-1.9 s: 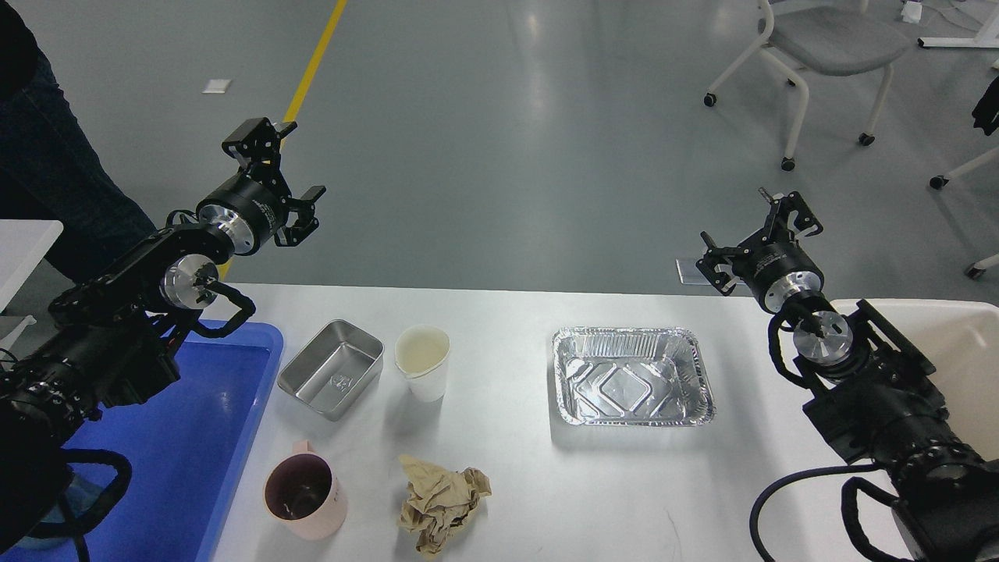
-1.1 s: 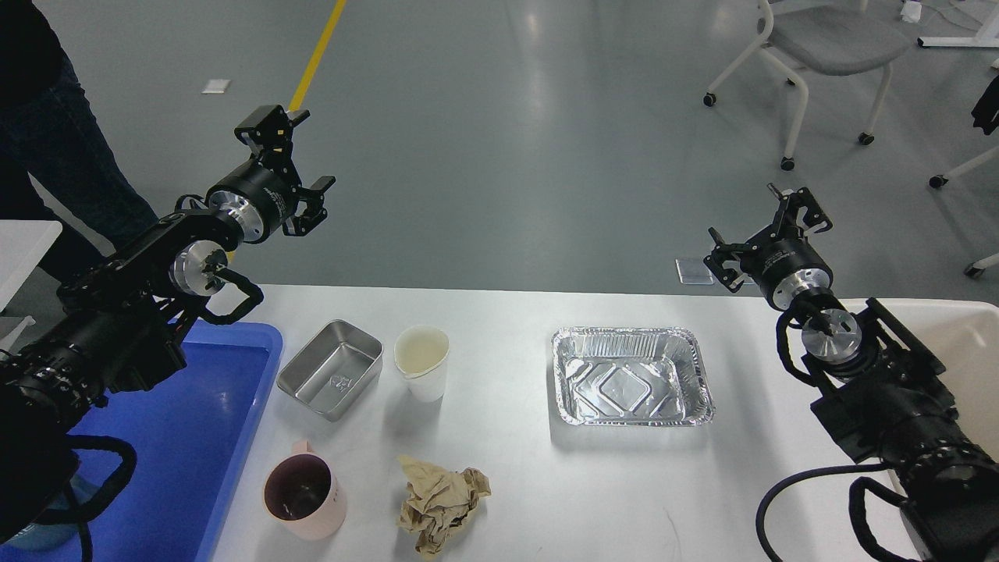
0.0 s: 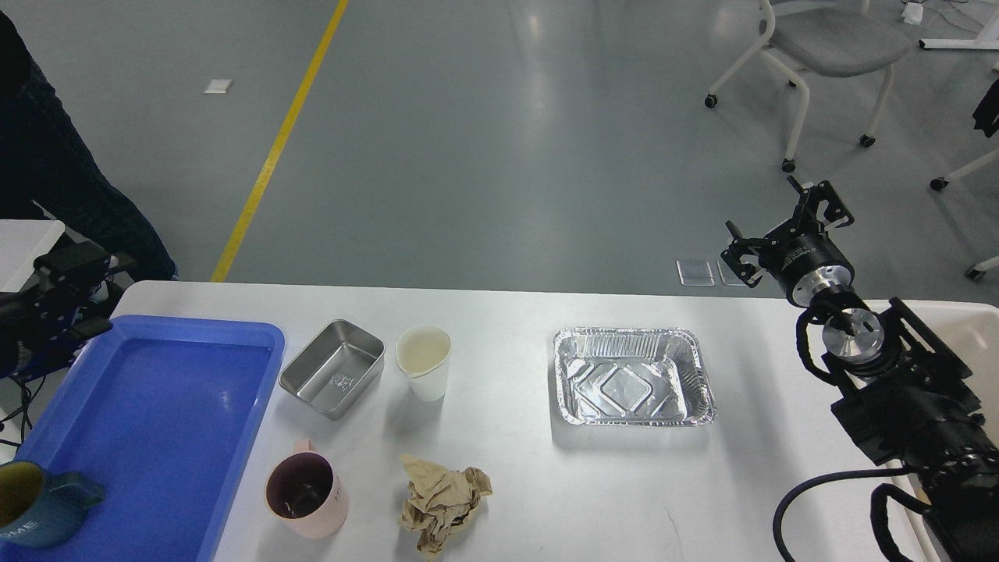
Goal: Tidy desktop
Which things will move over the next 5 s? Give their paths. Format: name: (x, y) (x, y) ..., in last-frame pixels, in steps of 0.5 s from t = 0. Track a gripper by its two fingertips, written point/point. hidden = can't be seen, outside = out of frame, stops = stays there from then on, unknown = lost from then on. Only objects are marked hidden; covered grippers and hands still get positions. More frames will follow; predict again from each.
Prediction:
robot's left gripper: (123, 265)/(100, 322) outside outside (27, 370)/outside (208, 364)/(144, 373) (208, 372)/(138, 375) (278, 398)/(214, 393) (262, 422)/(196, 415) (273, 455)/(208, 444) (294, 489)/(232, 473) (280, 491)/(216, 475)
robot's right gripper: (786, 175)/(731, 216) (808, 169)/(749, 207) (835, 168)/(772, 206) (836, 178)/(774, 215) (865, 188)/(802, 226) (872, 186)/(808, 224) (891, 188)/(829, 228) (896, 188)/(833, 229) (902, 186)/(840, 230) (926, 188)/(863, 232) (923, 188)/(860, 232)

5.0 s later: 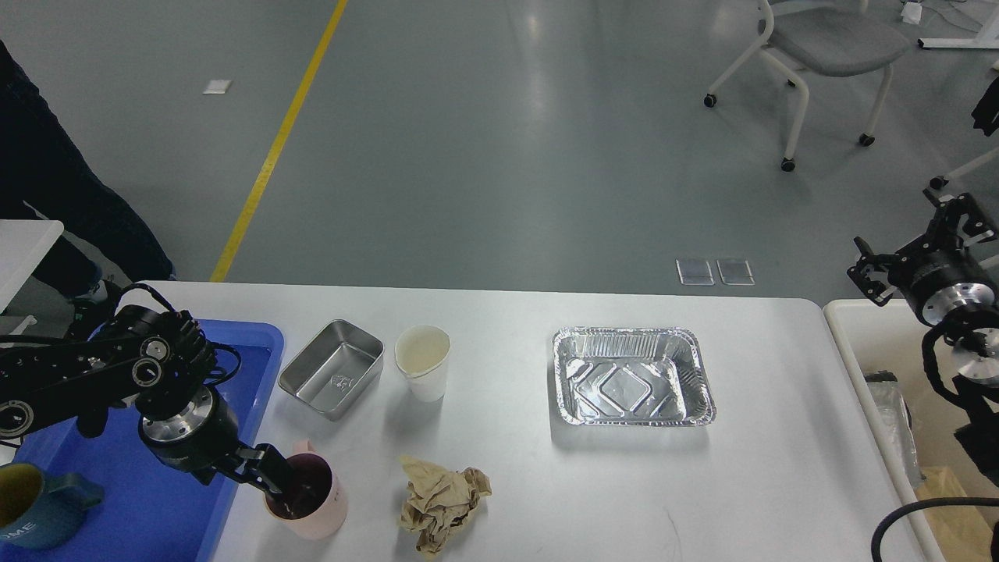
pink mug: (304, 492) (304, 492) (302, 492) (288, 493) (290, 475) (315, 402) (280, 259) (182, 278) (144, 370) (148, 435) (156, 464)
robot's left gripper: (280, 492)/(217, 476) (292, 480)/(229, 466) (298, 491)/(246, 478) (256, 483)/(256, 483) (260, 473)/(260, 473) (289, 394)/(289, 394) (259, 279)/(259, 279) (146, 285)/(145, 286) (99, 387)/(98, 387) (126, 449)/(125, 449) (127, 462)/(117, 461)
robot's right gripper: (923, 188)/(860, 232) (925, 187)/(862, 231) (926, 186)/(863, 230) (924, 189)/(861, 233) (925, 196)/(862, 240) (938, 200)/(874, 243) (940, 200)/(877, 244) (933, 201)/(871, 245) (935, 191)/(871, 236) (941, 177)/(877, 222) (941, 173)/(876, 219)

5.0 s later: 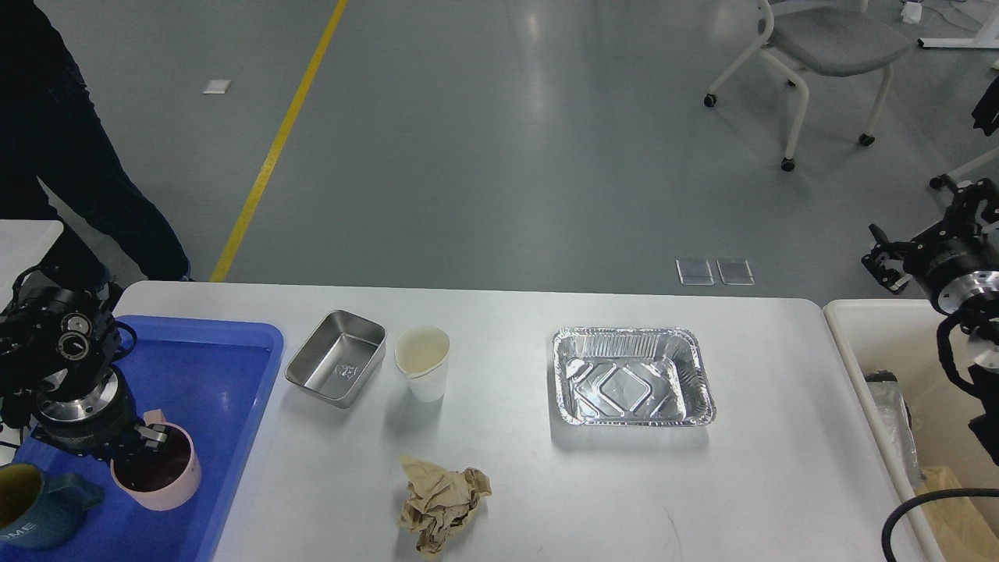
robot's left gripper: (127, 462)/(117, 461) (155, 456)/(101, 451) (243, 346)/(192, 364) (320, 198)/(310, 249) (238, 177)/(263, 230) (107, 199)/(169, 232) (149, 171)/(204, 219) (84, 250)/(73, 312) outside outside (129, 307)/(75, 357)
robot's right gripper: (941, 173)/(876, 219) (939, 176)/(874, 221) (935, 180)/(871, 225) (932, 198)/(870, 243) (921, 212)/(863, 258) (955, 223)/(896, 269) (959, 223)/(899, 269) (975, 219)/(911, 264) outside/(940, 250) outside/(948, 248) outside/(956, 251)

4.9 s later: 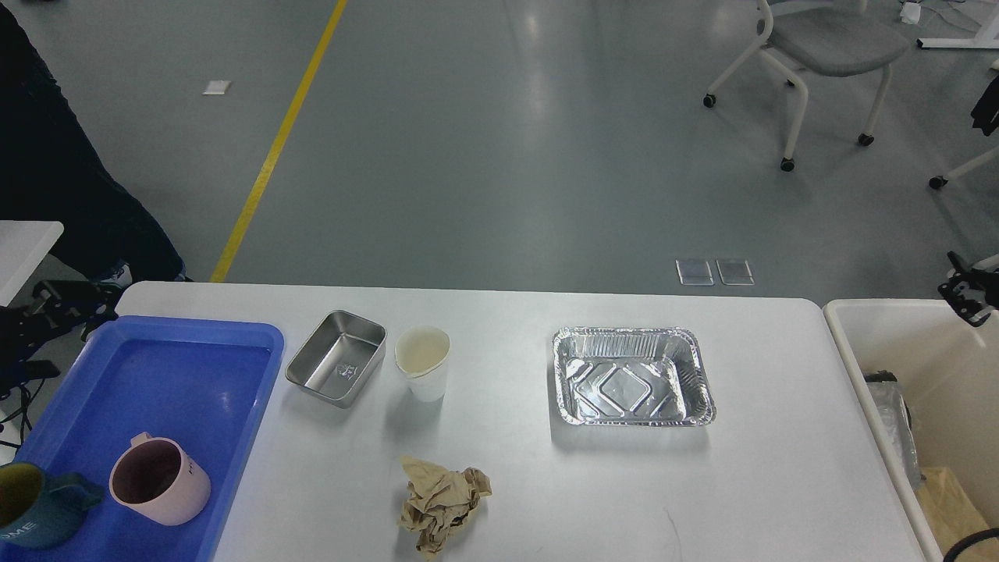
robot's left gripper: (119, 312)/(64, 363) (197, 288)/(145, 329) (225, 307)/(160, 327) (278, 331)/(215, 343) (290, 344)/(229, 357) (307, 364)/(247, 378) (305, 373)/(245, 387) (322, 364)/(265, 381) (340, 363)/(284, 381) (324, 381)/(297, 388) (308, 387)/(304, 388)
robot's right gripper: outside/(956, 249) outside/(954, 268) outside/(954, 280) outside/(964, 295) outside/(969, 300) outside/(966, 300) (990, 237)/(916, 276) stops

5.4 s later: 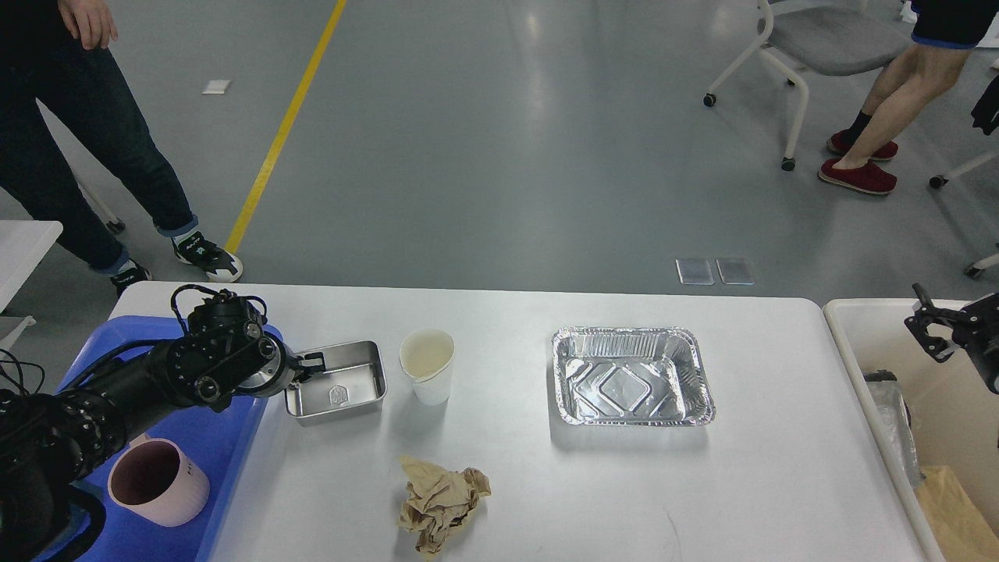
small stainless steel pan: (334, 382) (296, 275) (256, 142) (165, 150) (82, 265) (60, 334) (116, 353) (150, 366) (155, 373) stops
robot's left gripper: (293, 382)/(293, 382) (272, 325)/(272, 325) (254, 164)/(252, 167) (155, 191)/(154, 195) (0, 324)/outside (11, 372)/(8, 376) (99, 382)/(96, 385) (101, 388)/(86, 403) (119, 361)/(77, 409) (134, 182)/(96, 234) (237, 70)/(229, 133)
robot's right gripper: (994, 240)/(919, 277) (994, 241)/(919, 278) outside/(927, 276) outside/(931, 277) (997, 236)/(923, 274) (962, 242)/(891, 279) (961, 245)/(890, 282) (958, 240)/(887, 277) (959, 240)/(888, 278) (975, 238)/(903, 277) (978, 230)/(905, 270)

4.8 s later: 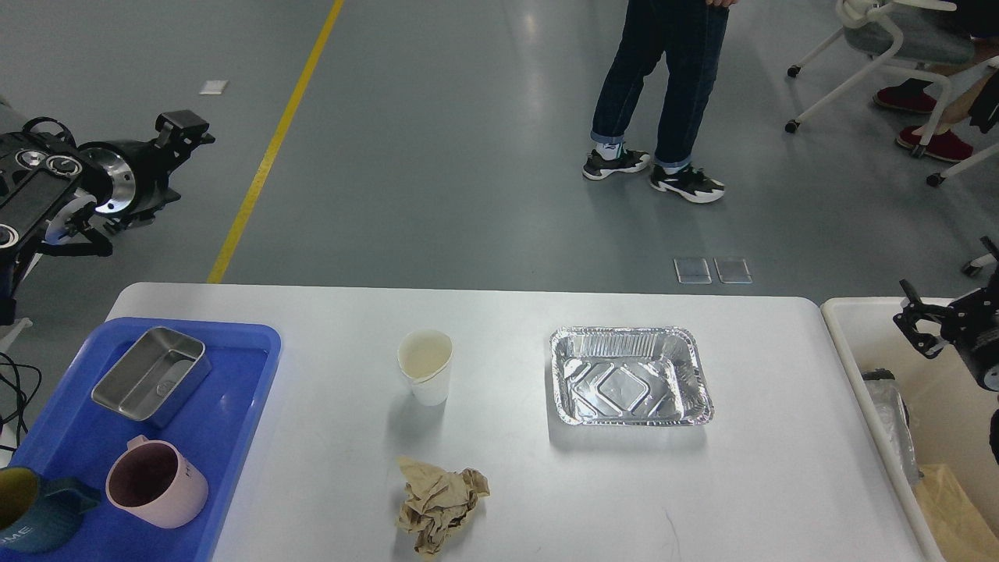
robot's left gripper: (202, 138)/(170, 191) (201, 72)/(247, 132) (219, 189)/(281, 220) (235, 220)/(293, 250) (210, 256)/(267, 287) (195, 270)/(254, 297) (191, 262)/(252, 288) (193, 271)/(252, 298) (198, 273)/(256, 302) stops
robot's right gripper: (979, 235)/(907, 274) (972, 232)/(900, 271) (961, 229)/(888, 267) (987, 208)/(905, 239) (924, 202)/(847, 232) (868, 155)/(788, 186) (844, 167)/(772, 195) (779, 151)/(731, 206) (761, 286)/(778, 339) (931, 320)/(990, 357) outside

